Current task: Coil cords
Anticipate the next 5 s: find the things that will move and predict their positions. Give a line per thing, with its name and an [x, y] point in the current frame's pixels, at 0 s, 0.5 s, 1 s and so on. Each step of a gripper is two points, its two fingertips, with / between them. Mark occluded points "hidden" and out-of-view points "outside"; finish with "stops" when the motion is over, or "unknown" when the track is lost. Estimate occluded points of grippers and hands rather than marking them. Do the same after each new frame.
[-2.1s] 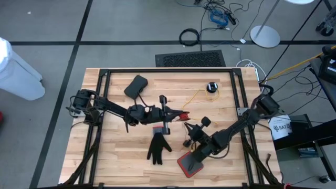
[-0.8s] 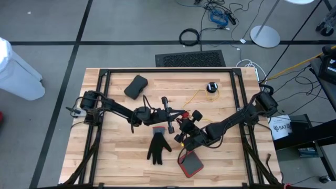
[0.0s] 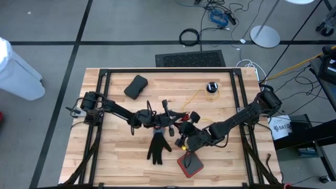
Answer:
spool of red wire: [185, 118] [185, 120] [184, 121] [184, 120] [185, 119] [185, 116] [185, 111] [185, 112] [185, 113] [185, 112] [187, 110]
robot's left gripper: [185, 115]/[185, 115] [185, 118]/[185, 118] [185, 118]/[185, 118] [185, 117]/[185, 117] [185, 113]/[185, 113] [185, 112]/[185, 112] [184, 105]/[184, 105] [184, 109]/[184, 109] [184, 109]/[184, 109] [183, 107]/[183, 107] [185, 105]/[185, 105]
robot's right gripper: [174, 122]/[174, 122] [181, 124]/[181, 124] [187, 125]/[187, 125] [190, 129]/[190, 129] [185, 128]/[185, 128] [189, 128]/[189, 128] [183, 124]/[183, 124] [182, 120]/[182, 120] [184, 124]/[185, 122] [188, 134]/[189, 132] [186, 130]/[188, 127]

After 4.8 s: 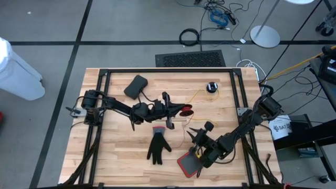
spool of red wire: [186, 110] [187, 111] [187, 111] [187, 111] [187, 111] [188, 112] [188, 113] [188, 115] stops
robot's left gripper: [185, 105]/[185, 105] [185, 105]/[185, 105] [185, 105]/[185, 105] [186, 106]/[186, 106] [186, 106]/[186, 106] [186, 107]/[186, 107] [187, 108]/[187, 108] [187, 111]/[187, 111] [188, 111]/[188, 111] [188, 112]/[188, 112] [188, 114]/[188, 115]
robot's right gripper: [188, 131]/[189, 128] [186, 128]/[188, 126] [185, 127]/[186, 125] [184, 127]/[186, 125] [183, 128]/[185, 125] [183, 122]/[183, 122] [179, 118]/[179, 118] [182, 120]/[182, 120] [179, 119]/[179, 119] stops

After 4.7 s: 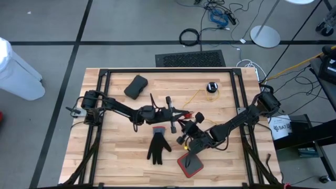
spool of red wire: [187, 115] [187, 118] [186, 121] stops
robot's left gripper: [188, 112]/[188, 113] [188, 116]/[188, 116] [188, 118]/[188, 118] [188, 121]/[188, 121] [188, 123]/[188, 123] [186, 120]/[186, 121] stops
robot's right gripper: [178, 119]/[178, 119] [180, 119]/[180, 119] [189, 118]/[189, 118] [194, 124]/[194, 124] [196, 125]/[196, 125] [196, 128]/[196, 128] [195, 128]/[196, 127] [197, 130]/[198, 128] [196, 126]/[198, 124] stops

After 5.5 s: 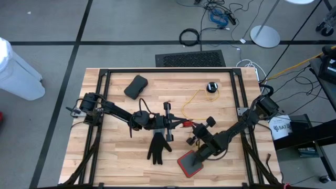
robot's right gripper: [191, 121]/[191, 121] [184, 118]/[184, 118] [185, 116]/[185, 116] [185, 114]/[185, 114] [182, 116]/[182, 116] [179, 121]/[179, 121] [178, 122]/[178, 122] [185, 124]/[185, 124] [195, 127]/[195, 127] [198, 124]/[198, 124] [193, 124]/[193, 124]

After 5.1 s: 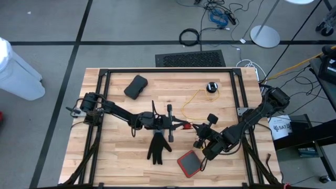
spool of red wire: [187, 126] [187, 125] [187, 124] [187, 119] [187, 114] [187, 116] [187, 117] [187, 117] [188, 117] [188, 118] [188, 121]
robot's left gripper: [188, 123]/[188, 123] [188, 123]/[188, 123] [188, 122]/[188, 123] [187, 114]/[187, 115] [187, 110]/[187, 110] [187, 112]/[187, 112] [187, 114]/[187, 114] [187, 115]/[187, 115] [188, 112]/[188, 112] [188, 114]/[188, 114] [188, 122]/[188, 122]
robot's right gripper: [193, 124]/[193, 124] [193, 127]/[193, 127] [193, 129]/[193, 129] [187, 121]/[187, 121] [180, 116]/[180, 116] [179, 120]/[179, 120] [178, 121]/[178, 121] [177, 125]/[177, 125] [183, 127]/[183, 127] [187, 127]/[187, 127] [195, 125]/[195, 125]

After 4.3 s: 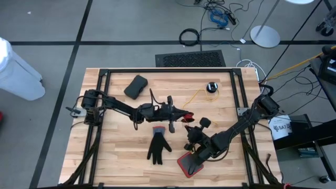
spool of red wire: [188, 117] [188, 120] [188, 123] [188, 119] [188, 115] [188, 116] [187, 116] [186, 118] [185, 121] [185, 124] [184, 125]
robot's left gripper: [188, 112]/[188, 112] [188, 119]/[188, 119] [188, 123]/[188, 123] [188, 113]/[188, 113] [188, 111]/[188, 111] [188, 112]/[188, 112] [188, 114]/[188, 114] [188, 116]/[188, 116] [188, 119]/[188, 119] [187, 122]/[187, 122] [187, 127]/[187, 127]
robot's right gripper: [186, 126]/[186, 126] [191, 125]/[191, 125] [197, 126]/[197, 126] [189, 123]/[189, 123] [181, 120]/[181, 120] [180, 118]/[180, 118] [178, 120]/[178, 120] [178, 122]/[178, 122] [183, 126]/[183, 126] [189, 130]/[189, 130] [192, 130]/[192, 130]

